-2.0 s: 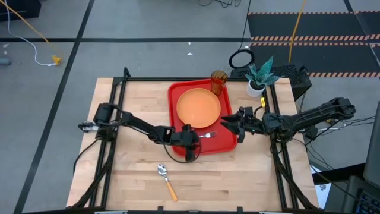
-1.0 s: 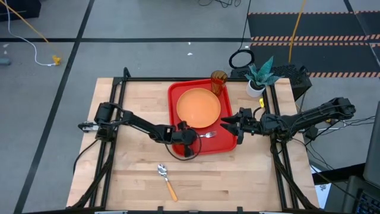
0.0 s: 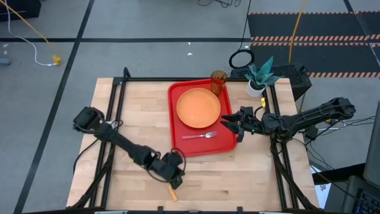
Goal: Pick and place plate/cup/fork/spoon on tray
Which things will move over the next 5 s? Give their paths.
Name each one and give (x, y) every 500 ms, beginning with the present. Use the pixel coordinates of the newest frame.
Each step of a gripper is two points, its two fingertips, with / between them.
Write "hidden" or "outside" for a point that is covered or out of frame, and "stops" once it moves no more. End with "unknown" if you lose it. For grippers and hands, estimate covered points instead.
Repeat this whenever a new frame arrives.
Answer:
robot's left gripper: (185, 173)/(185, 174) (179, 182)/(179, 182) (169, 182)/(170, 182) (161, 171)/(161, 172) (164, 160)/(165, 161) (166, 163)/(167, 164) (163, 175)/(164, 176) (162, 173)/(166, 175) (163, 172)/(168, 174) (163, 172)/(164, 172) (165, 170)/(166, 171)
robot's right gripper: (221, 121)/(221, 117) (220, 127)/(220, 123) (220, 129)/(220, 124) (220, 129)/(220, 124) (220, 129)/(220, 124) (221, 130)/(220, 125) (221, 131)/(220, 126) (221, 132)/(220, 127) stops

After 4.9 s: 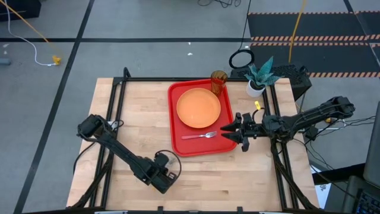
spoon with orange handle: (167, 178) (166, 179) (164, 178) (164, 178) (164, 177) (165, 175) (171, 172) (178, 169) (183, 167) (187, 165) (187, 158)
robot's left gripper: (164, 170)/(165, 171) (166, 171)/(167, 172) (168, 170)/(172, 175) (168, 169)/(171, 175) (170, 169)/(173, 174) (173, 171)/(174, 173) (178, 176)/(178, 176) (187, 169)/(187, 169) (190, 163)/(190, 163) (193, 160)/(193, 163) (190, 157)/(191, 165)
robot's right gripper: (221, 134)/(220, 129) (221, 136)/(220, 131) (221, 136)/(220, 131) (221, 136)/(220, 131) (221, 136)/(220, 131) (221, 137)/(220, 131) (215, 143)/(214, 137) (206, 164)/(204, 155) (198, 166)/(195, 159) (197, 164)/(197, 164) (202, 158)/(202, 158)

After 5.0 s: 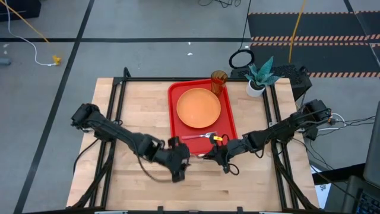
spoon with orange handle: (187, 158) (190, 154) (191, 150) (191, 148) (192, 147) (198, 146) (206, 146) (207, 145) (202, 144) stops
robot's left gripper: (190, 157)/(191, 165) (186, 153)/(186, 160) (190, 145)/(190, 154) (191, 143)/(191, 149) (191, 144)/(191, 146) (194, 142)/(194, 144) (204, 142)/(204, 145) (207, 143)/(208, 146) (204, 142)/(204, 145) (203, 142)/(203, 145) (205, 140)/(206, 144)
robot's right gripper: (202, 158)/(202, 158) (205, 157)/(205, 157) (205, 151)/(205, 151) (204, 148)/(204, 148) (204, 148)/(203, 147) (206, 151)/(204, 146) (217, 147)/(218, 142) (231, 139)/(233, 134) (233, 138)/(233, 137) (233, 138)/(233, 138) (229, 139)/(229, 139)

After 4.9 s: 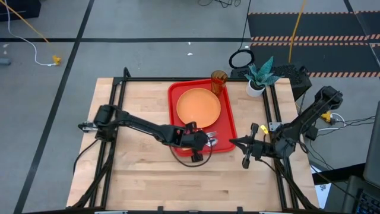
robot's left gripper: (204, 140)/(205, 144) (201, 132)/(202, 136) (190, 129)/(191, 133) (177, 121)/(178, 124) (174, 119)/(175, 122) (175, 118)/(177, 121) (176, 117)/(177, 120) (176, 117)/(177, 120) (176, 120)/(177, 123) (167, 120)/(168, 123) (161, 124)/(161, 125)
robot's right gripper: (230, 139)/(230, 139) (232, 135)/(232, 135) (230, 135)/(230, 135) (229, 136)/(229, 136) (229, 133)/(229, 133) (234, 131)/(234, 131) (238, 130)/(238, 130) (237, 127)/(237, 127) (237, 126)/(237, 126) (238, 123)/(238, 123) (238, 123)/(238, 123)

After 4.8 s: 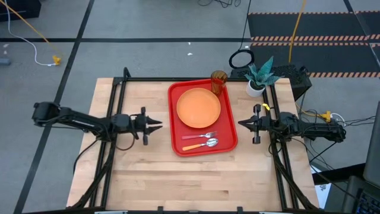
robot's left gripper: (163, 123)/(163, 126) (160, 127)/(160, 127) (156, 129)/(156, 130) (151, 127)/(151, 127) stops

